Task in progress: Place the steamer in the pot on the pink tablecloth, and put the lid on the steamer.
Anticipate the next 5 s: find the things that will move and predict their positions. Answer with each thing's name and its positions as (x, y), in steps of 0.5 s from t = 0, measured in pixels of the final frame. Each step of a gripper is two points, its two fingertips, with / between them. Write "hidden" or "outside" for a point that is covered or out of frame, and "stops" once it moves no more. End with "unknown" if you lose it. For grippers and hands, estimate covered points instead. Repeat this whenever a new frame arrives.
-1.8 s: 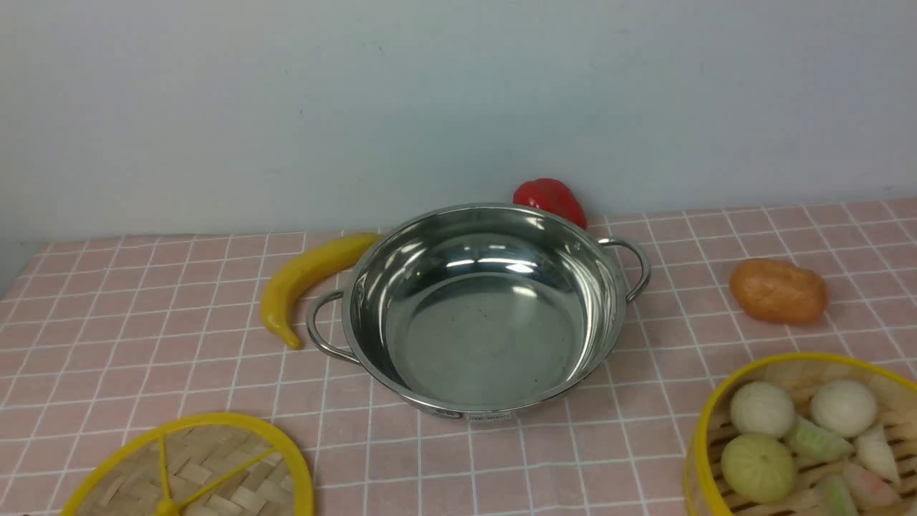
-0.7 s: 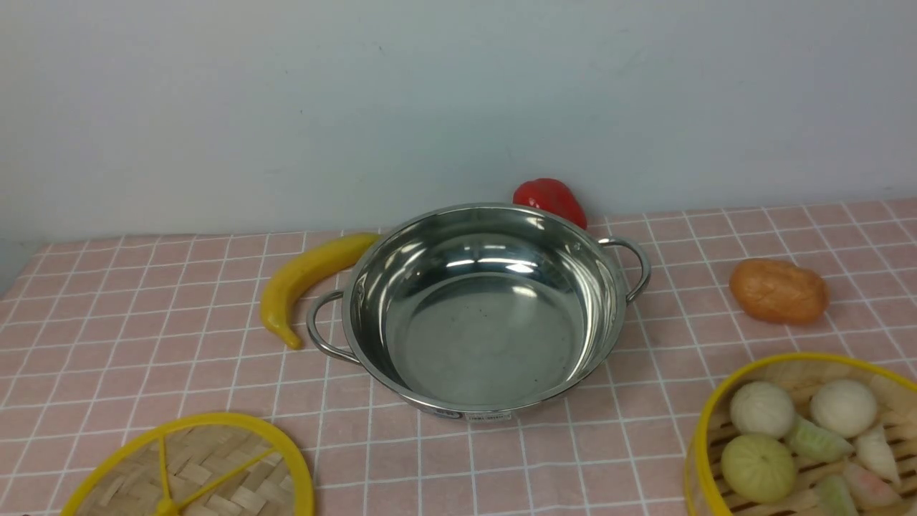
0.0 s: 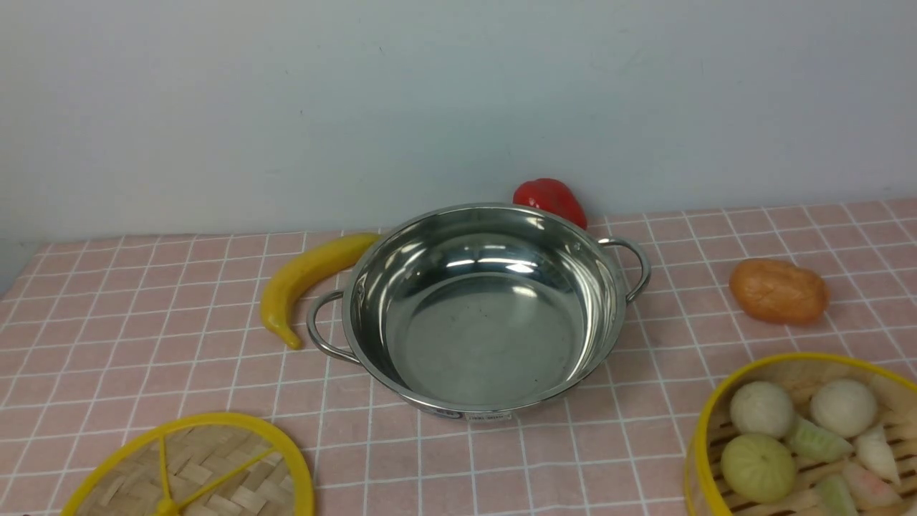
yellow-rimmed bamboo steamer with dumplings: (817, 463) (817, 463) (817, 463) (817, 463) (817, 463) (819, 461) (821, 459) (778, 434) (667, 375) (555, 316) (488, 285)
robot's right gripper: outside outside outside (813, 455)/(838, 439) outside/(783, 499) outside outside outside (671, 384)/(676, 376) (448, 328)/(451, 320) (449, 370)/(451, 363)

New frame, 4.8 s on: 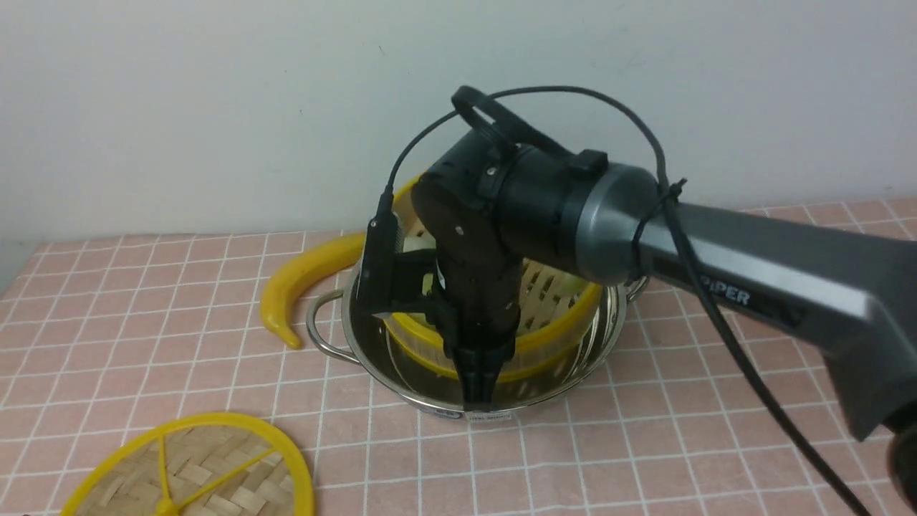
yellow-rimmed bamboo steamer with dumplings: (489, 281) (487, 292) (486, 303) stops
robot's right gripper: (452, 353)/(454, 346) (447, 371)/(450, 362) (438, 375)/(455, 331) (440, 237)/(443, 233) (437, 166)/(438, 166) outside outside outside outside outside outside

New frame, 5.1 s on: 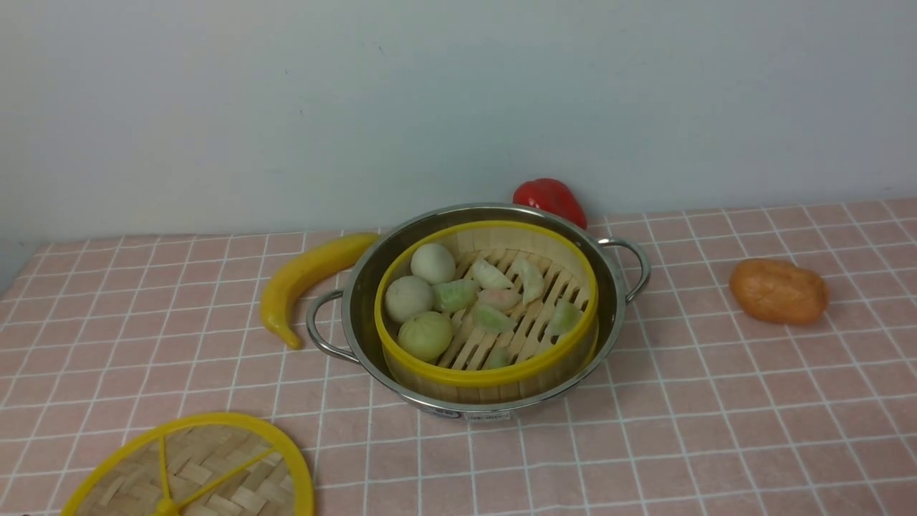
yellow-rimmed woven bamboo lid: (178, 515) (178, 515) (178, 515) (178, 515) (178, 515) (178, 515) (178, 515) (163, 446) (219, 341) (429, 229) (484, 269)
robot's left gripper: outside outside (46, 514)/(87, 513) outside (21, 512)/(65, 513) (128, 511)/(162, 511) outside outside (122, 307)/(140, 310) (413, 233)/(423, 242) (460, 259)/(470, 269)

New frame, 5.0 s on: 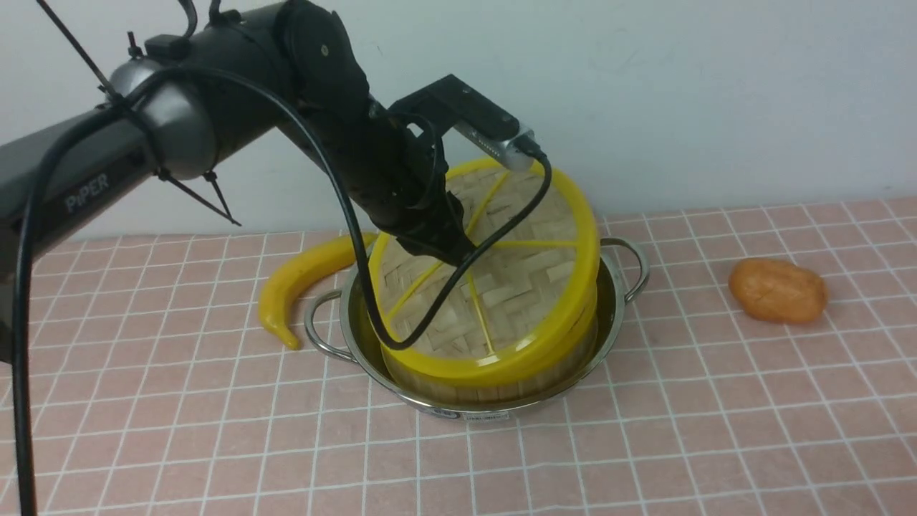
yellow-rimmed woven bamboo lid: (484, 269) (481, 267) (478, 264) (477, 275) (490, 291) (486, 295) (473, 289) (480, 295) (493, 304) stops
robot's left gripper: (460, 259)/(469, 268) (456, 261)/(465, 270) (458, 251)/(467, 261) (467, 267)/(476, 277) (487, 273)/(495, 283) (496, 270)/(505, 279) (462, 269)/(471, 278) (480, 260)/(489, 269) (493, 284)/(502, 292) (468, 254)/(487, 274) (400, 74)/(400, 74)

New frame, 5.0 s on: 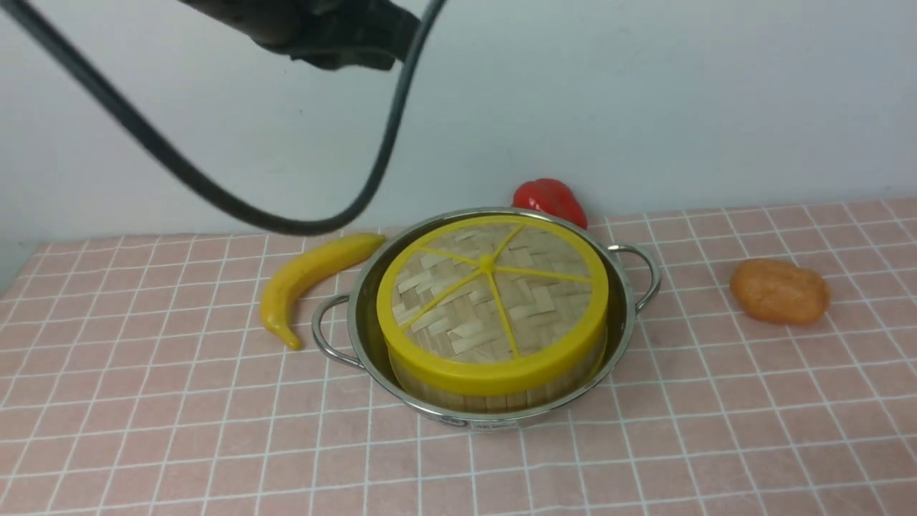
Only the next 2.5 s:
robot's left gripper: (396, 66)/(396, 66) (360, 91)/(361, 91) (55, 377)/(61, 379) outside stops

